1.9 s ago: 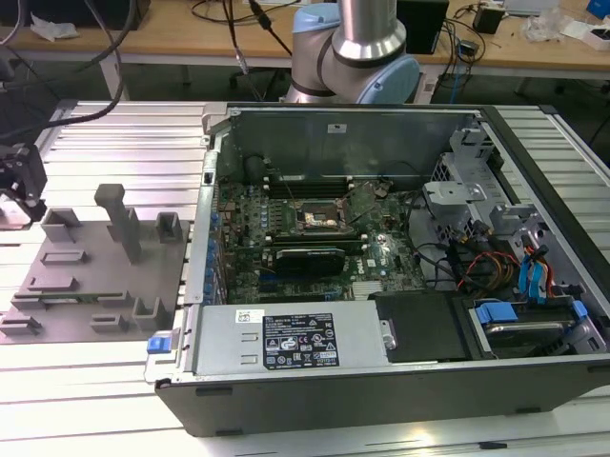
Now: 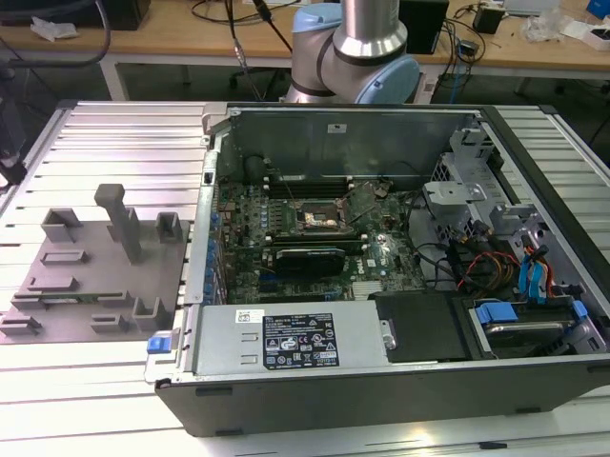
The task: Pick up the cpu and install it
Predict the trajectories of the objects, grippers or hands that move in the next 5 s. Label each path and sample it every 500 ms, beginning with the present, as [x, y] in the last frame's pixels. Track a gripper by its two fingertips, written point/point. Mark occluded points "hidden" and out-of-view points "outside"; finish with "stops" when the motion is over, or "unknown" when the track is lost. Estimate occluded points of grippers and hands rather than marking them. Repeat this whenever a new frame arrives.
silver square CPU: [0, 181] hidden hidden hidden hidden hidden hidden hidden [0, 138] stops
gripper: [18, 182]/outside [13, 174]/outside [9, 167]/outside [1, 156]/outside outside outside outside [6, 143]/outside [13, 143]/outside [23, 143]/outside [30, 143]/outside

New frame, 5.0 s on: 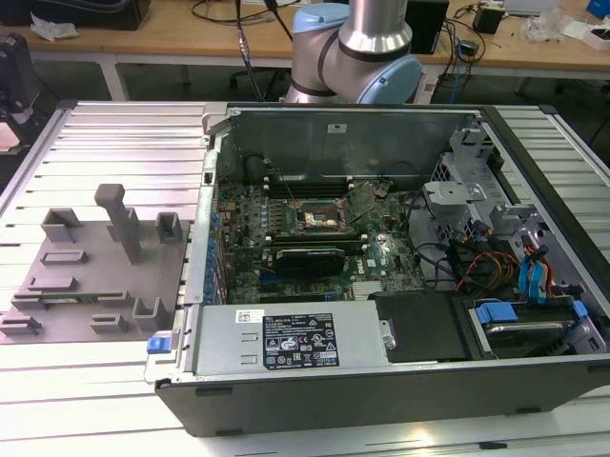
silver square CPU: [0, 138] [7, 138] [14, 138] [24, 138] [35, 138] [45, 138] [57, 138] [68, 138] [81, 138] [96, 138] [108, 138]
gripper: [30, 143]/outside [37, 143]/outside [45, 143]/[1, 145] [57, 143]/[13, 145] [67, 143]/[23, 145] [77, 143]/[33, 145] [88, 143]/[45, 145] [98, 143]/[55, 145] [113, 143]/[70, 145] [126, 143]/[83, 145] [138, 143]/[95, 145]

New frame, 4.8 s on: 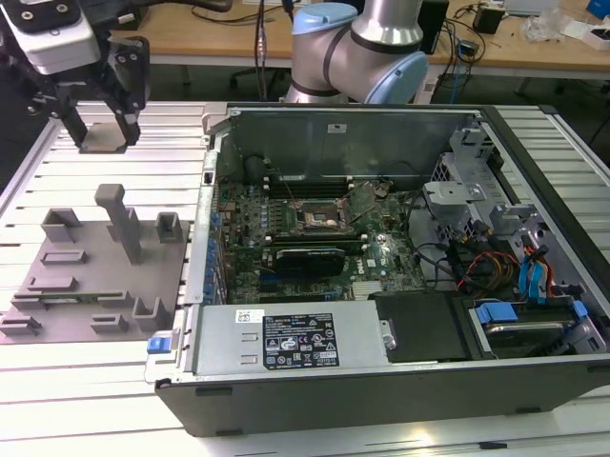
silver square CPU: [103, 138] [115, 138] [127, 138] [139, 138] [160, 138] [181, 138] [209, 138] [245, 138] [269, 138] [293, 139] [296, 145]
gripper: [134, 143]/[91, 145] [145, 143]/[102, 145] [155, 143]/[112, 145] [167, 143]/[124, 145] [186, 143]/[143, 145] [206, 143]/[164, 145] [229, 143]/[187, 145] [267, 144]/[225, 145] [292, 144]/[251, 146] [316, 144]/[275, 146] [326, 144]/[285, 146]

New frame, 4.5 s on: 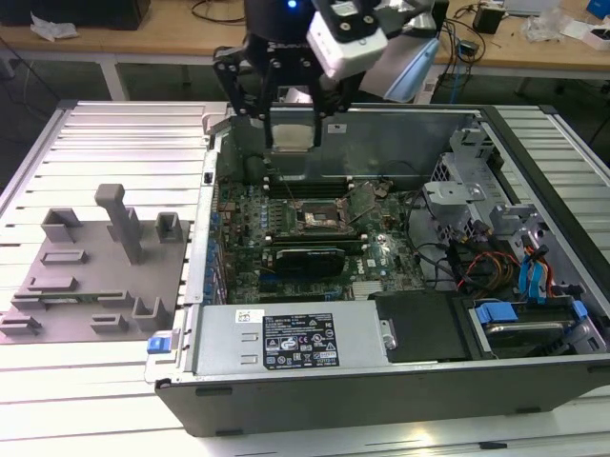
silver square CPU: [293, 139] [296, 145] [299, 151] [302, 156] [305, 163] [305, 169] [305, 174] [305, 180] [309, 185] [312, 187] [313, 189]
gripper: [316, 144]/[275, 146] [326, 144]/[285, 146] [325, 151]/[285, 153] [324, 159]/[285, 161] [324, 169]/[285, 170] [323, 174]/[286, 176] [322, 181]/[285, 182] [322, 186]/[287, 187] [325, 190]/[291, 190] [328, 193]/[295, 193] [328, 194]/[296, 194]

